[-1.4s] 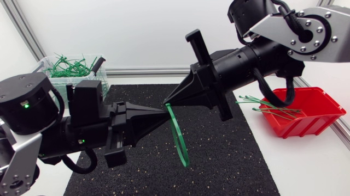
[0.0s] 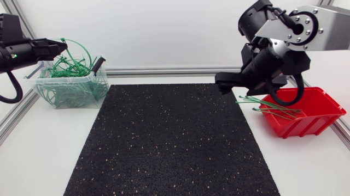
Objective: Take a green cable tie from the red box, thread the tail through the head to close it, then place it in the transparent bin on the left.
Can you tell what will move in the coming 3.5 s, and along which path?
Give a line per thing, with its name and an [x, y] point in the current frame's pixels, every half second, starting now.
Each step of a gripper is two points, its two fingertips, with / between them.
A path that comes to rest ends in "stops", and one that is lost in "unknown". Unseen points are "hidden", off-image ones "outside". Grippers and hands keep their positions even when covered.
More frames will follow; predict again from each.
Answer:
green cable tie: [77, 53] [42, 34] [56, 70] stops
robot's left gripper: [68, 46]/[68, 46] [29, 27]/[29, 27] [32, 46]/[53, 46] [26, 47]/[55, 49] [21, 71]/[53, 72] [24, 94]/[55, 92] [33, 110]/[64, 110] [42, 123]/[73, 124]
robot's right gripper: [219, 95]/[246, 96] [236, 86]/[265, 83] [245, 86]/[276, 83] [273, 81]/[306, 83] [296, 91]/[332, 97] [288, 106]/[322, 110] [275, 117]/[306, 118] [274, 118]/[305, 118]

